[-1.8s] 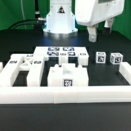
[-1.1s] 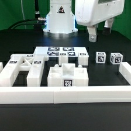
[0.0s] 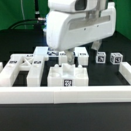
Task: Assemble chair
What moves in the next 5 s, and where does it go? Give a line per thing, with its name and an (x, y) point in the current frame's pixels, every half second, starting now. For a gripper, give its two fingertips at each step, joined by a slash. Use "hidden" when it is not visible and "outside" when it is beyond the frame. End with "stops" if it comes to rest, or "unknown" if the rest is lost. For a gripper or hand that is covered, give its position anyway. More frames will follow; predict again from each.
white chair seat: (68, 77) (68, 77) (68, 77) (68, 77) (69, 77) (69, 78) (79, 78) (91, 79) (102, 79) (109, 80) (109, 80)
gripper: (74, 62)/(91, 55) (68, 69)/(91, 65) (72, 71)/(97, 70) (72, 78)/(96, 76) (77, 78)/(92, 77) (84, 77)/(85, 77) (94, 78)/(95, 78) (117, 81)/(118, 81) (123, 82)/(124, 82) (111, 75)/(124, 74) (93, 55)/(117, 54)

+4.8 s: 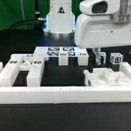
white chair leg: (83, 58) (83, 58) (83, 58) (83, 58) (83, 58) (83, 58) (83, 58) (83, 58) (83, 55) (84, 50) (88, 43)
gripper: (102, 62)/(126, 60) (86, 54)/(109, 53) (77, 52)/(99, 51) (75, 53)/(97, 52) (73, 55)/(93, 55) (74, 55)/(94, 54) (72, 56)/(92, 55) (72, 59)/(92, 58) (78, 59)/(87, 59) (80, 47)/(90, 46) (82, 42)/(92, 41)

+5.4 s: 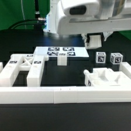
white chair leg: (93, 42) (95, 46) (105, 49) (116, 52) (120, 56) (125, 61) (127, 63) (127, 64) (128, 65) (130, 65) (130, 65)
gripper: (88, 41)/(99, 40) (88, 45)/(99, 44) (95, 38)/(107, 38) (116, 41)/(128, 40) (119, 46)/outside (124, 52)/outside (123, 52)/outside (123, 54)/outside (124, 54)/outside (116, 54)/outside (119, 49)/outside

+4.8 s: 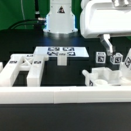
white chair seat: (109, 79) (109, 79) (109, 79) (109, 79) (109, 79) (110, 79) (111, 79) (111, 78) (111, 78) stops
white chair leg: (130, 65) (130, 65) (130, 65) (130, 65) (130, 65) (130, 65) (130, 66) (128, 66) stops
gripper: (115, 53)/outside (121, 40)/outside (121, 44)/outside (119, 47)/outside (120, 52)/outside (122, 58)/outside (127, 58)/outside (123, 58)/outside (124, 58)/outside (125, 58)/outside outside

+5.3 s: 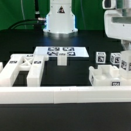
gripper: outside (120, 56)/outside (116, 59)/outside (118, 59)/outside (125, 58)/outside (124, 57)/outside (123, 57)/outside (125, 56)/outside (126, 56)/outside (119, 56)/outside (117, 57)/outside

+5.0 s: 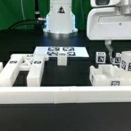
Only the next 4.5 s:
gripper: (117, 57)/outside (116, 58)/outside (121, 59)/outside (123, 58)/outside (125, 57)/outside (125, 57)/outside (115, 57)/outside (115, 58)/outside (116, 59)/outside (122, 59)/outside

